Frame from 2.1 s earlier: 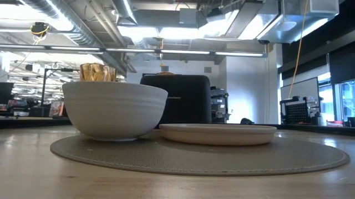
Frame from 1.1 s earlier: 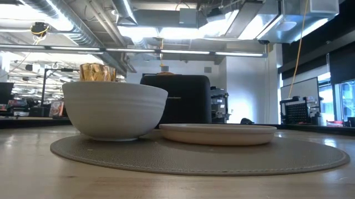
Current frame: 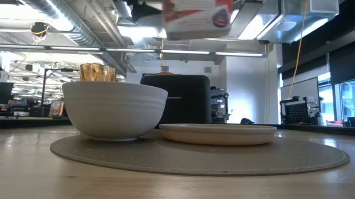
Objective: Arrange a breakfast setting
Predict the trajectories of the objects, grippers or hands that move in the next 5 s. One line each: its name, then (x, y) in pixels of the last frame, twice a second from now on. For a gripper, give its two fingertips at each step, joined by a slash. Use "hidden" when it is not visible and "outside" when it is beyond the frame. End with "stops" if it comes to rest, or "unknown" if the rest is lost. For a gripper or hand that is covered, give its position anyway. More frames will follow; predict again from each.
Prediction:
red and white cereal box: (197, 11) (224, 39) (252, 66) (269, 83) (271, 83) (273, 83) stops
bagel half: (165, 85) (165, 85) (165, 85) (165, 85) (165, 85) (165, 85) (165, 85) (165, 85) (165, 85) (166, 75) (175, 36)
robot's left gripper: (161, 10)/outside (164, 6)/outside (164, 7)/outside (162, 13)/outside (156, 23)/(163, 12) (168, 49)/(174, 43) (166, 59)/(167, 59) (165, 73)/(165, 74) (164, 74)/(164, 75) (164, 64)/(164, 64) (168, 24)/(168, 24)
robot's right gripper: outside (251, 18)/(252, 20) (268, 66)/(270, 67) (269, 79)/(274, 80) (271, 63)/(280, 64) (273, 32)/(281, 35) (277, 3)/(285, 8) (264, 5)/(270, 12) (264, 2)/(270, 10) stops

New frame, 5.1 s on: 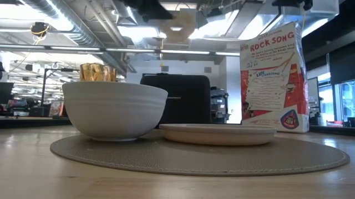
bagel half: (177, 28) (199, 72) (197, 112) (197, 117) (196, 122) stops
robot's left gripper: (171, 18)/(171, 17) (193, 60)/(193, 60) (193, 99)/(194, 99) (188, 98)/(192, 92) (191, 36)/(195, 27) (195, 17)/(198, 9) (195, 18)/(198, 9) (196, 17)/(198, 8) (196, 17)/(198, 8) (194, 20)/(197, 12) (184, 6)/outside
robot's right gripper: outside/(269, 5) outside/(260, 4) outside/(249, 12) (243, 11)/(245, 25) (327, 37)/(332, 51) outside outside outside outside outside outside

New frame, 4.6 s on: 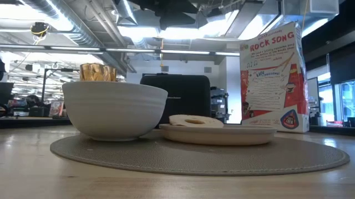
red apple: hidden hidden (294, 77) (254, 104) (248, 108) (245, 109) stops
amber drinking glass: (99, 98) (99, 98) (99, 98) (99, 98) (99, 98) (99, 98) (95, 98) (107, 88) (132, 86) (143, 93) (144, 95)
robot's left gripper: (194, 21)/(196, 13) (180, 3)/outside (162, 15)/(164, 8) (127, 44)/(129, 43) (124, 54)/(126, 51) (107, 69)/(107, 65) (96, 83)/(95, 81) (97, 82)/(97, 82) (134, 79)/(134, 79) (141, 87)/(141, 87) (144, 70)/(146, 68)
robot's right gripper: outside outside (302, 49)/(302, 49) (253, 82)/(253, 82) (239, 83)/(245, 85) (209, 42)/(221, 51) (213, 41)/(224, 49) (225, 42)/(233, 49) (234, 36)/(240, 42) (241, 40)/(245, 44) (241, 40)/(243, 44)

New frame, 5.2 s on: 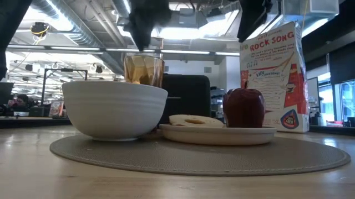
robot's left gripper: (141, 52)/(145, 49) outside outside outside outside outside outside outside outside outside outside
robot's right gripper: (239, 40)/(240, 43) (216, 22)/(217, 29) (207, 17)/(212, 26) (202, 17)/(210, 28) outside outside outside outside outside outside outside

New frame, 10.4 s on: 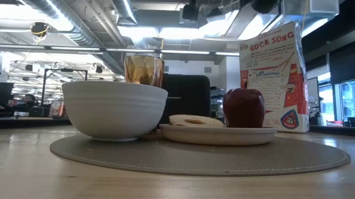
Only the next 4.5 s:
bagel half: (196, 122) (196, 122) (196, 122) (196, 122) (191, 121) (187, 121) stops
red apple: (244, 109) (244, 109) (244, 109) (244, 109) (238, 110) (232, 110) (229, 110) stops
amber drinking glass: (144, 95) (144, 95) (144, 95) (144, 95) (141, 96) (137, 96) stops
spoon with wooden handle: hidden hidden hidden (325, 94) (308, 104) (290, 114) (289, 130) (298, 142) stops
round grey placemat: (200, 152) (200, 152) (200, 152) (200, 152) (193, 150) (186, 148) (181, 147) stops
shallow beige plate: (218, 134) (218, 134) (218, 134) (218, 134) (212, 134) (207, 133) (204, 133) stops
robot's right gripper: outside outside (263, 0)/(263, 0) (297, 63)/(297, 63) (269, 96)/(269, 96) (259, 96)/(259, 96) (262, 96)/(255, 103) (258, 74)/(254, 81) outside outside

